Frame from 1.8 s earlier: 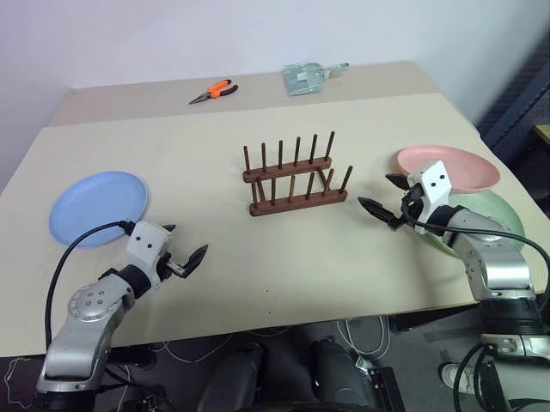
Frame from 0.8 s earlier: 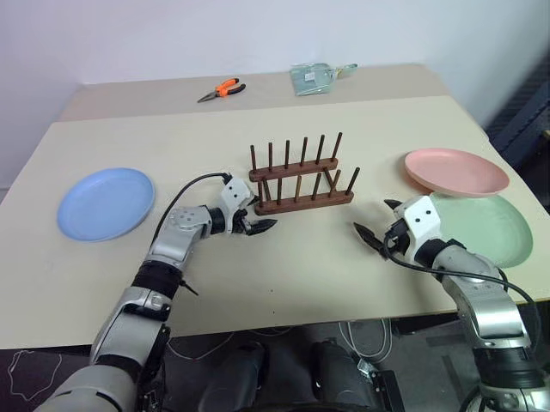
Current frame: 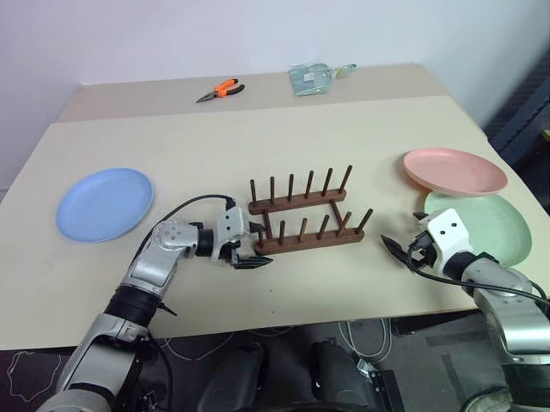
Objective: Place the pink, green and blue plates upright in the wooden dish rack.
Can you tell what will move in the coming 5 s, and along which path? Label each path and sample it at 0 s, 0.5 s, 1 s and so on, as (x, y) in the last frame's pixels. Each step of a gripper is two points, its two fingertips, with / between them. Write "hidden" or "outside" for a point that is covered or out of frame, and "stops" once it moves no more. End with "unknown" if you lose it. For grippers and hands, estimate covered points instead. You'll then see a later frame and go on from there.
wooden dish rack: (308, 214) (308, 214) (302, 190) (303, 188) (302, 187) (304, 187) (309, 188) (309, 188) (308, 188) stops
pink plate: (455, 173) (455, 173) (451, 173) (454, 173) (460, 140) (423, 111) (361, 112) (360, 135) (358, 150) (356, 155) (354, 154)
green plate: (478, 228) (477, 229) (473, 227) (476, 228) (474, 225) (478, 227) (484, 233) (486, 234) (485, 230) (488, 192) (417, 102)
left gripper: (266, 227)/(274, 260) (273, 247)/(276, 260) (272, 225)/(273, 228) (266, 237)/(268, 239) (272, 235)/(274, 237) (269, 230)/(271, 233) (260, 228)/(261, 231) (260, 232)/(262, 235) (265, 234)/(267, 238) (267, 235)/(268, 238) (256, 230)/(258, 233)
right gripper: (380, 234)/(412, 213) (356, 241)/(369, 232) (342, 219)/(345, 216) (412, 200)/(435, 174) (436, 178)/(447, 167) (411, 159)/(417, 155) (354, 158)/(361, 153) (369, 182)/(383, 166) (408, 218)/(425, 205) (437, 201)/(447, 198) (405, 92)/(413, 90)

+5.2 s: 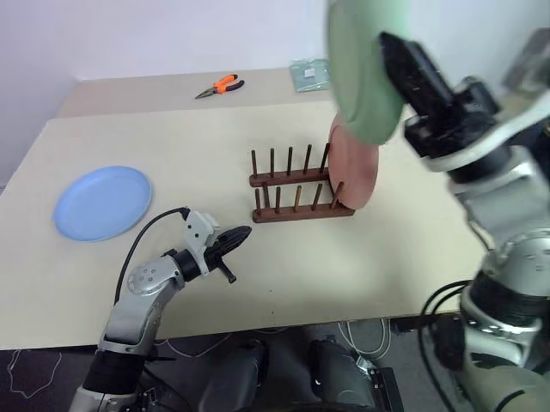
wooden dish rack: (303, 188) (297, 188) (297, 188) (297, 188) (298, 188) (300, 188) (298, 188) (290, 189) stops
pink plate: (353, 154) (346, 153) (346, 153) (346, 153) (347, 153) (350, 154) (347, 154) (335, 153) stops
green plate: (367, 57) (313, 124) (307, 137) (303, 157) (304, 157) (307, 158) (304, 158) (294, 157) stops
blue plate: (103, 203) (96, 207) (96, 207) (96, 207) (97, 206) (101, 203) (128, 179) (198, 104) (198, 95) (207, 97) (227, 116)
left gripper: (250, 227)/(252, 229) (247, 229)/(249, 232) (247, 229)/(249, 232) (238, 222)/(246, 227) (171, 201)/(197, 210) (58, 230)/(66, 225) (92, 208)/(96, 205) (144, 113)/(149, 110) (135, 82)/(144, 77) (111, 112)/(126, 111) (170, 198)/(197, 207)
right gripper: (380, 33)/(388, 33) (314, 100)/(320, 100) (308, 108)/(314, 108) (295, 110)/(308, 102) (271, 116)/(305, 75) (217, 192)/(230, 132) (221, 197)/(231, 141) (220, 186)/(218, 141) (209, 162)/(206, 149) (213, 146)/(213, 140) (222, 134)/(229, 131)

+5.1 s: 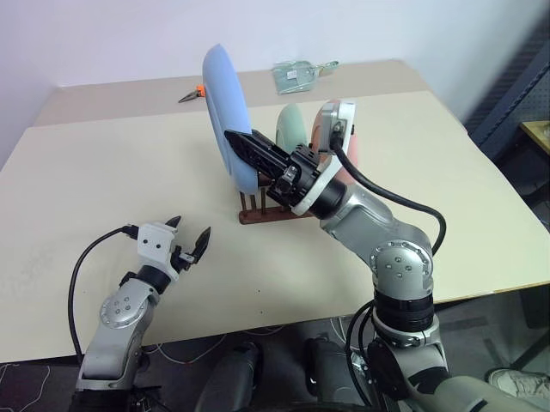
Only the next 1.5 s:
blue plate: (230, 119) (250, 139) (250, 162) (259, 161)
left gripper: (181, 215)/(211, 227) (193, 219)/(221, 231) stops
right gripper: (224, 131)/(232, 129) (242, 137)/(249, 136) (229, 136)/(252, 126) (322, 93)/(352, 62)

